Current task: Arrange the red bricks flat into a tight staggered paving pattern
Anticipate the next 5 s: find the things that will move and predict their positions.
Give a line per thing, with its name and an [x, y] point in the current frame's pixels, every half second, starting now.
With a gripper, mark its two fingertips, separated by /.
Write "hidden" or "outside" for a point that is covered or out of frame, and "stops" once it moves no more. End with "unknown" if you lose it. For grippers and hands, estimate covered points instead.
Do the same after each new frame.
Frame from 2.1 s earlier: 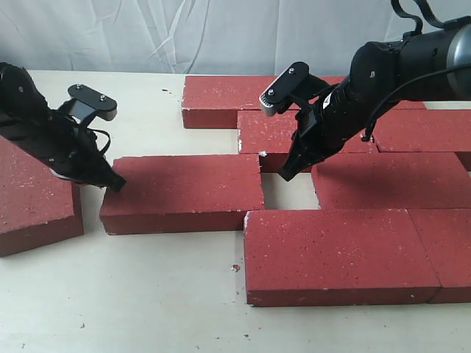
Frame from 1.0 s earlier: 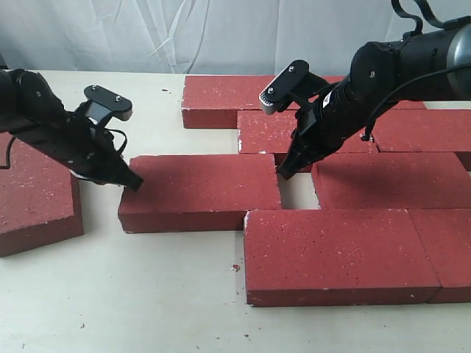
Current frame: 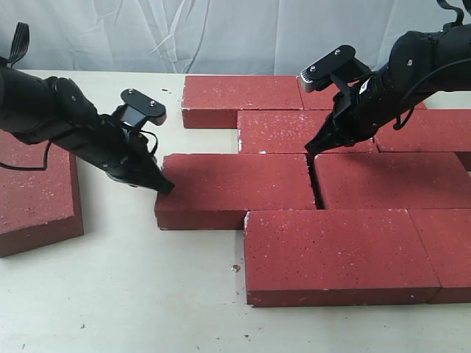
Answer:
robot's left gripper: [161, 181]/[161, 181] [170, 178]/[170, 178] [170, 176]/[171, 176] [170, 166]/[170, 166] [166, 165]/[167, 165] [140, 163]/[140, 163] [168, 193]/[168, 193] [159, 184]/[159, 184] [139, 146]/[139, 146] [86, 56]/[86, 57] outside
robot's right gripper: [328, 140]/[328, 140] [327, 140]/[327, 140] [325, 138]/[325, 138] [314, 132]/[332, 122] [308, 144]/[335, 130] [323, 135]/[323, 135] [325, 137]/[325, 137] [325, 138]/[325, 138] [328, 113]/[340, 105] [254, 123]/[254, 123] [124, 166]/[124, 166]

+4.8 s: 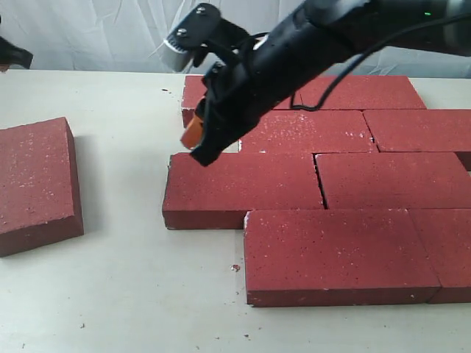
red brick: [35, 185] [35, 185] [35, 185] [40, 181] [80, 149] [80, 147] [80, 147] [92, 145] [96, 143] [101, 142] [112, 140]
robot's left gripper: [7, 66]/[7, 66] [10, 96]/[10, 96] [29, 120]/[29, 120] [26, 130]/[27, 130] [8, 145]/[8, 145] outside [7, 155]/[7, 155] [32, 154]/[33, 154] [38, 151]/[38, 151] [38, 148]/[38, 148] [58, 146]/[58, 146]
robot's right gripper: [182, 144]/[182, 144] [59, 230]/[59, 230] [42, 261]/[42, 260] [70, 230]/[70, 230] [148, 124]/[148, 124] [178, 123]/[178, 123] [138, 157]/[138, 157] [122, 171]/[122, 171] [130, 163]/[130, 163] [187, 122]/[187, 122] [184, 130]/[184, 130]

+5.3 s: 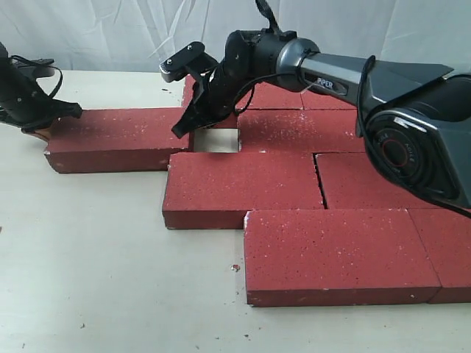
red brick: [120, 140] [141, 140] [152, 140] [163, 140] [169, 140] stops
robot's left gripper: [65, 144]/[66, 144] [86, 141]/[86, 141] [101, 140]/[101, 140] [114, 140]/[114, 140] [105, 143]/[105, 143] [84, 117]/[84, 117] [53, 58]/[53, 59] [24, 8]/[25, 8] outside outside outside
robot's right gripper: [195, 123]/[195, 123] [233, 108]/[233, 108] [329, 99]/[329, 99] [349, 119]/[349, 119] [347, 114]/[347, 114] [338, 100]/[348, 95] [406, 78]/[407, 78] outside outside outside outside

